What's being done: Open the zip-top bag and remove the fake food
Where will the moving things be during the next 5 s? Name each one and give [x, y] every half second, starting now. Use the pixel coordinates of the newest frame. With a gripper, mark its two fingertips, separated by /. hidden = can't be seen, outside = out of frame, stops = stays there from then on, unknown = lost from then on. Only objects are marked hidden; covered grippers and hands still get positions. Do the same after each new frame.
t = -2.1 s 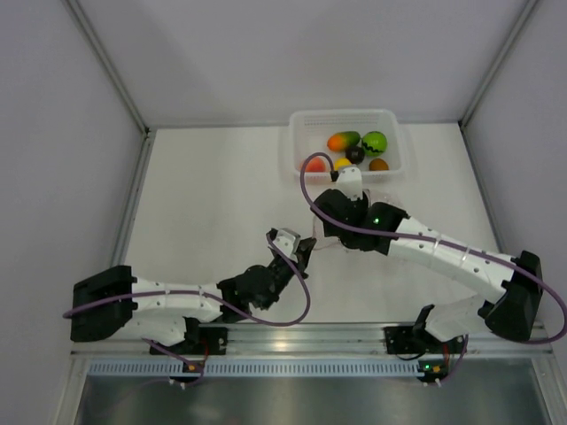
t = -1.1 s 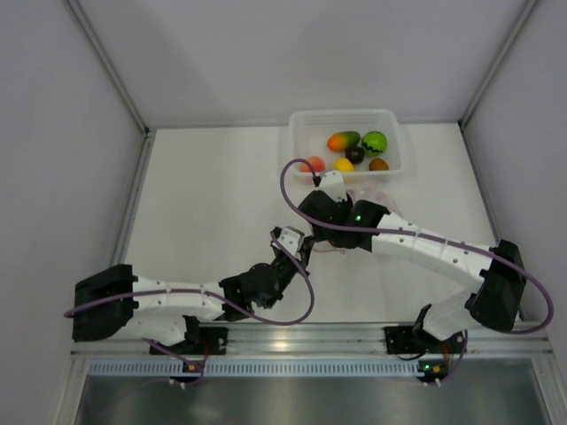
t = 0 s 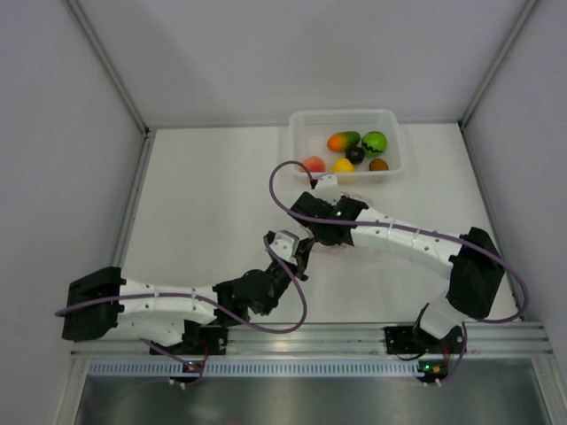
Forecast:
clear zip-top bag: [347, 223] [344, 225] [346, 222] [349, 222] [350, 219] [349, 218] [346, 217] [343, 218] [343, 217] [351, 214] [351, 211]
pink fake peach: hidden hidden [330, 233] [333, 235] [328, 233] hidden hidden [312, 232] hidden [316, 232] [318, 233]
robot's right gripper: [325, 230]/[345, 226] [313, 237]/[333, 231] [321, 224]/[343, 220] [325, 225]/[347, 222] [318, 223]/[340, 221] [313, 226]/[335, 224] [307, 225]/[329, 223] [305, 223]/[326, 222] [303, 227]/[324, 226] [311, 221]/[333, 221] [310, 223]/[332, 221]

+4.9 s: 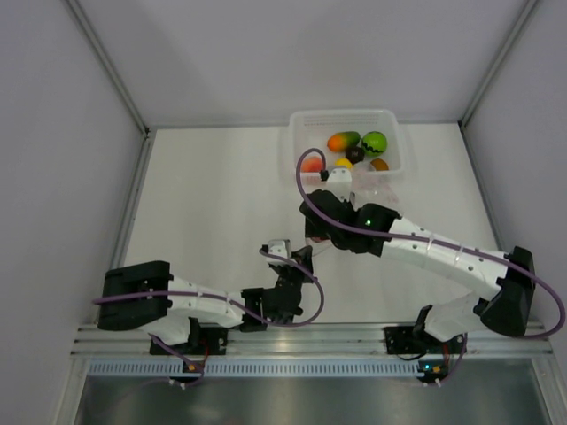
clear zip-top bag: [352, 211] [347, 213] [335, 219] [329, 220] [329, 221] [330, 221] [335, 215] [327, 217] [324, 220] [314, 225] [315, 225]
robot's left gripper: [309, 247]/[309, 247] [305, 249]/[305, 249] [301, 245]/[301, 245] [295, 245]/[295, 245] [294, 245]/[294, 245] [294, 245]/[294, 245] [293, 245]/[293, 245] [286, 244]/[286, 244] [288, 246]/[288, 246] [280, 244]/[280, 244] [277, 242]/[277, 242]
robot's right gripper: [311, 222]/[333, 220] [307, 226]/[329, 223] [301, 234]/[321, 227] [295, 236]/[316, 230] [292, 237]/[313, 235] [292, 237]/[313, 234] [290, 235]/[312, 230] [298, 234]/[319, 229] [294, 241]/[314, 233] [291, 252]/[310, 242] [288, 250]/[306, 238]

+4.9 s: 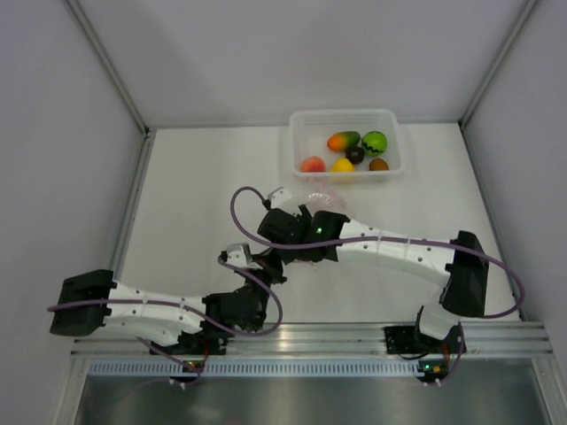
clear zip-top bag: [315, 225] [316, 224] [318, 222] [316, 222] [317, 229] [294, 221] [232, 199] [191, 198] [197, 217] [208, 223] [207, 226]
pink fake peach: hidden hidden hidden hidden [314, 180] [351, 150] [342, 144] [324, 141] [316, 145] stops
robot's left gripper: [277, 243]/[277, 243] [276, 238]/[276, 238] [277, 240]/[277, 240] [277, 240]/[277, 240] [276, 239]/[276, 239] [256, 229]/[256, 229] [205, 197]/[205, 197] [190, 184]/[190, 184] [224, 200]/[224, 200] [245, 215]/[245, 215] [240, 214]/[255, 213]
robot's right gripper: [288, 251]/[306, 239] [287, 253]/[306, 239] [290, 246]/[309, 233] [283, 235]/[304, 223] [302, 187]/[325, 179] [346, 139]/[369, 138] [340, 138]/[360, 137] [317, 141]/[334, 140] [314, 130]/[343, 127] [351, 165]/[383, 166] [364, 195]/[395, 196]

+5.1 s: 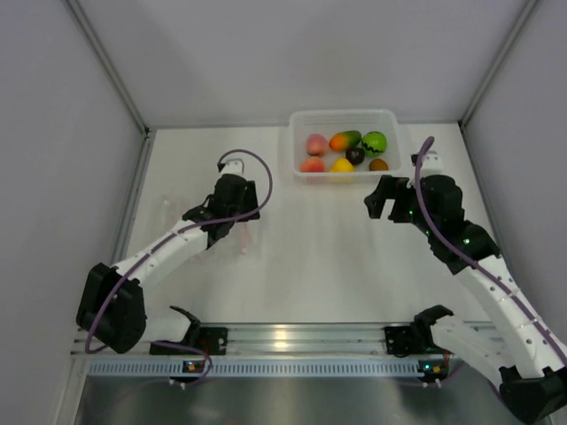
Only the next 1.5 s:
robot's left gripper: [239, 208]/[257, 207] [205, 187]/[238, 181] [157, 217]/[192, 213] [135, 235]/[173, 230]
robot's right gripper: [367, 198]/[399, 199] [396, 205]/[432, 208] [419, 217]/[459, 219] [430, 225]/[472, 227]

